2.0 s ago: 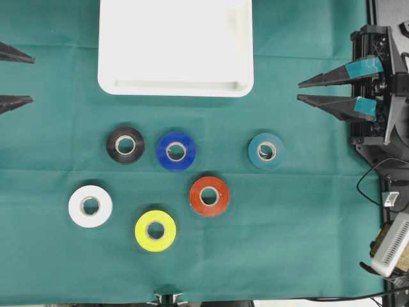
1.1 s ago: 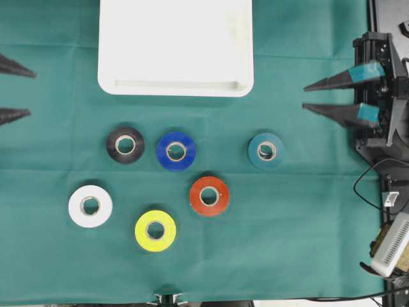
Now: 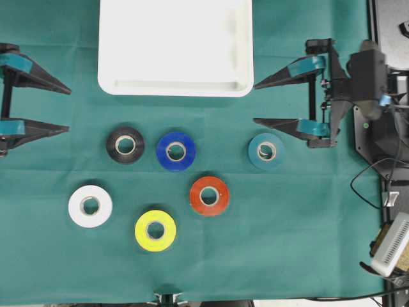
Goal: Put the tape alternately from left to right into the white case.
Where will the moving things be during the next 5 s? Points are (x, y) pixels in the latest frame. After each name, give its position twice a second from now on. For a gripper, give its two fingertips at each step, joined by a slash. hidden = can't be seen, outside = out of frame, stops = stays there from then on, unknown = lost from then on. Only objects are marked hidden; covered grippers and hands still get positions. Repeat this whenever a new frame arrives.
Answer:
robot's left gripper: (70, 86)/(66, 135) (87, 89)/(86, 136) (97, 94)/(97, 139) (96, 93)/(96, 138) (94, 94)/(94, 139) (94, 94)/(94, 138) (94, 94)/(94, 138) (94, 94)/(94, 138) (93, 89)/(95, 133) stops
robot's right gripper: (258, 120)/(258, 81) (236, 123)/(237, 86) (220, 125)/(222, 90) (219, 136)/(220, 100) (228, 189)/(221, 152) (229, 199)/(221, 162) (224, 220)/(214, 185) (219, 226)/(210, 193) (217, 225)/(209, 193) (217, 224)/(210, 193) (212, 218)/(208, 200)

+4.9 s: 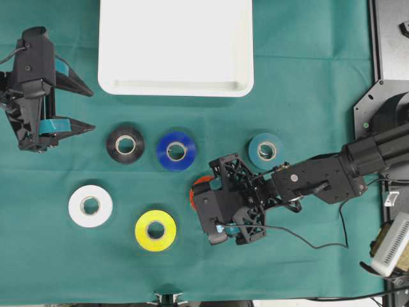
red tape roll: (209, 196) (204, 200) (202, 201) (199, 199) (196, 197) (181, 173) (171, 145) (168, 112) (180, 72) (196, 62) (205, 59)
robot's right gripper: (214, 221)/(208, 196) (207, 212)/(206, 208) (204, 214)/(203, 210) (209, 214)/(208, 209) (204, 214)/(203, 209) (181, 188)/(180, 184) (173, 158)/(172, 153) (167, 122)/(167, 118) (177, 80)/(178, 76) (195, 72)/(196, 69) (204, 67)/(205, 63)

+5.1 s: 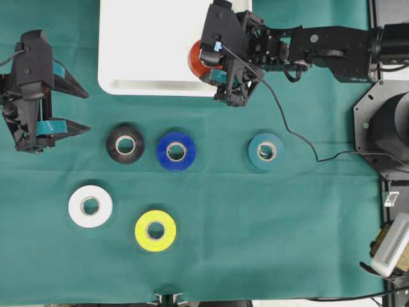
red tape roll: (207, 59) (204, 68) stops
robot's left gripper: (87, 91)/(90, 134) (87, 91)/(90, 134) (87, 91)/(90, 134) (87, 91)/(90, 134) (87, 91)/(90, 134) (88, 91)/(90, 134) (90, 121)/(85, 166) (85, 157)/(72, 201) (94, 164)/(81, 207) (96, 173)/(84, 214) (104, 177)/(93, 217)
robot's right gripper: (205, 68)/(206, 64) (201, 82)/(212, 50) (198, 86)/(208, 53) (200, 121)/(204, 84) (210, 149)/(208, 109) (215, 151)/(211, 111) stops

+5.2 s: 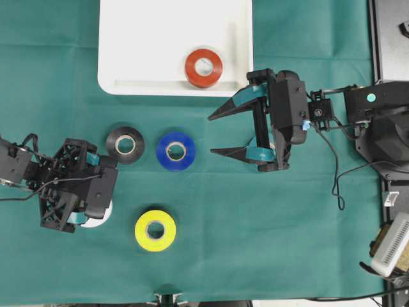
white tape roll: (90, 206) (92, 208) (98, 215) (109, 198) (122, 150) (133, 92) (133, 70) (137, 63) (141, 52) stops
robot's left gripper: (106, 178)/(95, 216) (102, 195)/(101, 199) (104, 197)/(103, 201) (112, 194)/(111, 198) (133, 121)/(133, 125) (138, 73)/(138, 76) (134, 50)/(135, 53) (133, 47)/(136, 57) (126, 39)/(138, 71) (132, 60)/(140, 95) (132, 81)/(132, 119)

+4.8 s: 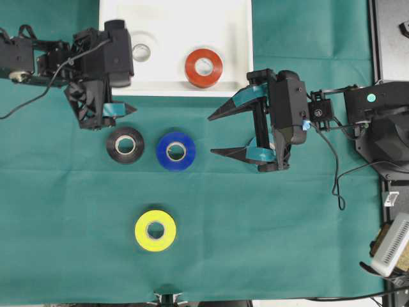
robot's left gripper: (134, 75)/(136, 112) (127, 86)/(126, 125) (121, 95)/(118, 135) (121, 97)/(117, 137) stops
robot's right gripper: (215, 152)/(212, 114) (215, 152)/(212, 113) (215, 153)/(212, 114) (210, 156)/(207, 118) (194, 164)/(193, 128) (185, 172)/(185, 138) (178, 174)/(178, 140) (175, 175)/(177, 142) (176, 160)/(176, 156) (170, 159)/(171, 157) (171, 157)/(171, 157)

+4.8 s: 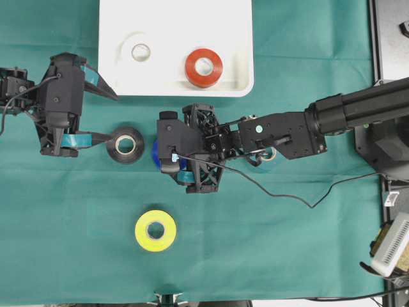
blue tape roll: (172, 152) (166, 150) (167, 133) (182, 90) (199, 45) (217, 20) (216, 21) (214, 27) (213, 31) stops
robot's right gripper: (171, 157)/(171, 157) (168, 154)/(168, 154) (170, 138)/(170, 138) (185, 93)/(185, 93) (202, 46)/(202, 46) (220, 22)/(220, 22) (219, 24)/(219, 24) (218, 26)/(221, 21) (213, 37)/(228, 12) (206, 62)/(218, 33) (205, 107)/(210, 75)

